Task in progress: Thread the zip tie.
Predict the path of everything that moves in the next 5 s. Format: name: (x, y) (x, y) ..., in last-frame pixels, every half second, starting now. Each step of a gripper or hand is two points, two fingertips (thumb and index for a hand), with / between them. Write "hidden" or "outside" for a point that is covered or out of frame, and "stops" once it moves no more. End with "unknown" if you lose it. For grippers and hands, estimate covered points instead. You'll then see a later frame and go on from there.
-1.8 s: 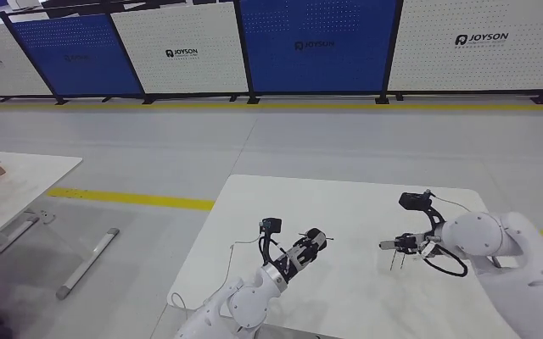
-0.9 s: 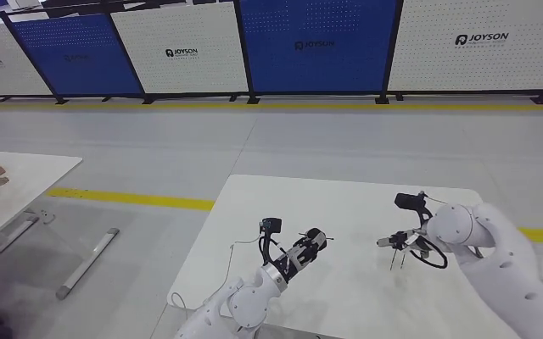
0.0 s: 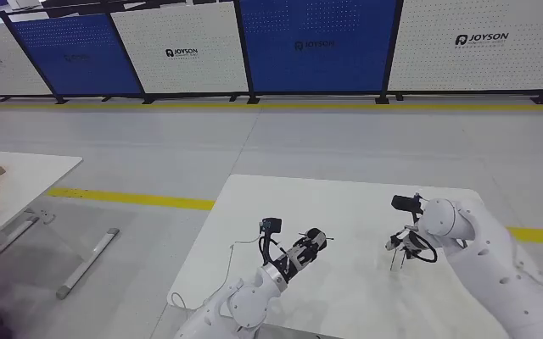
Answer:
black zip tie: (395, 253) (395, 253) (395, 253) (395, 253) (395, 253) (401, 241) (404, 240) (386, 236) (370, 237) (362, 230) (361, 228)
robot's right gripper: (384, 247)/(406, 251) (383, 249)/(402, 253) (383, 251)/(400, 254) (383, 252)/(398, 255) (390, 254)/(391, 254) (394, 242)/(395, 242) (400, 239)/(401, 239) (384, 234)/(384, 234) (362, 235)/(363, 235) (358, 225)/(358, 225) (357, 225)/(358, 225)

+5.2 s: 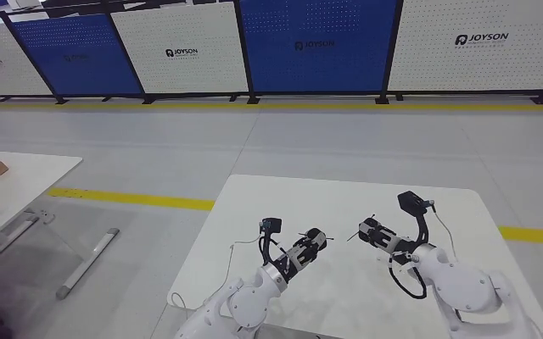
black zip tie: (361, 228) (361, 228) (358, 227) (355, 226) (354, 225) (353, 225) (352, 225) (347, 228) (347, 228) (343, 228) (341, 228)
robot's right gripper: (357, 225)/(358, 225) (357, 225)/(358, 225) (357, 225)/(358, 225) (351, 222)/(351, 222) (351, 222)/(351, 222) (350, 221)/(350, 221) (348, 221)/(348, 221) (344, 223)/(345, 223) stops

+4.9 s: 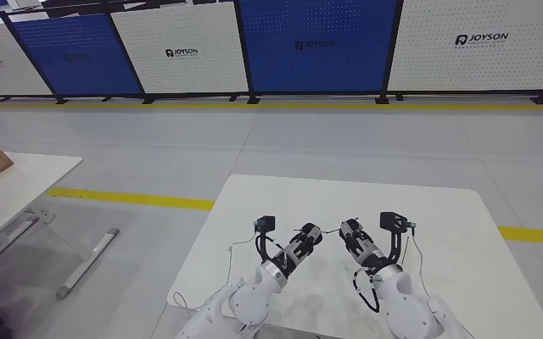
robot's right gripper: (340, 223)/(340, 223) (335, 224)/(335, 224) (334, 220)/(343, 223) (332, 224)/(341, 226) (337, 226)/(337, 226) (335, 225)/(335, 225) (329, 226)/(341, 229) (334, 228)/(335, 228) stops

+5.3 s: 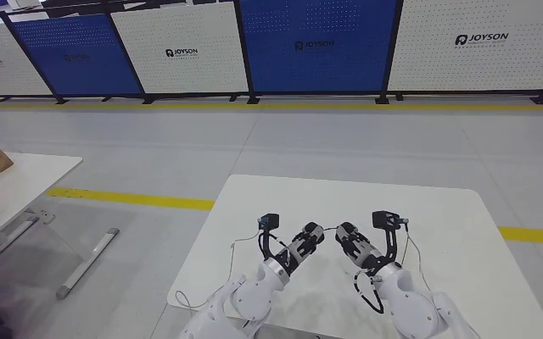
robot's left gripper: (323, 225)/(324, 225) (322, 225)/(328, 223) (325, 223)/(325, 223) (328, 223)/(328, 223) (330, 223)/(330, 223) (330, 224)/(331, 224) (326, 223)/(328, 222) (312, 222)/(329, 220) (323, 219)/(323, 219) stops
robot's right gripper: (335, 227)/(335, 227) (335, 226)/(335, 226) (334, 225)/(335, 225) (334, 224)/(334, 224) (334, 226)/(334, 226) (335, 225)/(335, 225) (336, 225)/(336, 225) (337, 223)/(337, 224) (337, 223)/(337, 224) (330, 223)/(345, 226) (331, 226)/(363, 232)

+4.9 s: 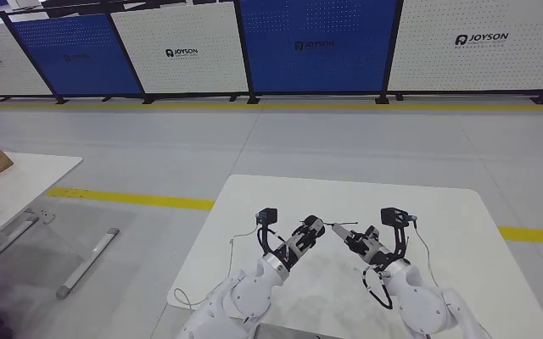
black zip tie: (339, 224) (329, 217) (326, 215) (328, 217) (332, 219) (335, 221) (337, 224) stops
black zip tie: (316, 223) (309, 218) (307, 217) (309, 218) (312, 220) (315, 222) (318, 224) stops
robot's left gripper: (323, 218)/(324, 218) (318, 214)/(318, 214) (312, 211)/(312, 211) (316, 212)/(316, 212) (321, 215)/(321, 215) (324, 216)/(324, 216) (324, 218)/(324, 218) stops
robot's right gripper: (331, 226)/(363, 232) (328, 229)/(361, 233) (329, 245)/(366, 233) (326, 246)/(366, 231) (323, 242)/(363, 232) (321, 236)/(360, 228) (324, 232)/(346, 227) (324, 231)/(340, 227) (329, 231)/(333, 229) (328, 233)/(329, 233) (325, 237)/(325, 237)

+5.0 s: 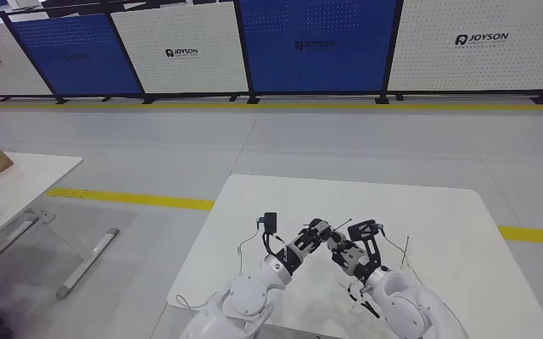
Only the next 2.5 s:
black zip tie: (336, 228) (329, 231) (323, 230) stops
robot's left gripper: (328, 219)/(328, 219) (328, 218)/(328, 218) (328, 218)/(328, 217) (321, 215)/(321, 215) stops
robot's right gripper: (325, 237)/(325, 237) (323, 242)/(324, 242) (323, 245)/(323, 244) (326, 237)/(346, 231) (382, 219)/(408, 222) (405, 214)/(427, 222)

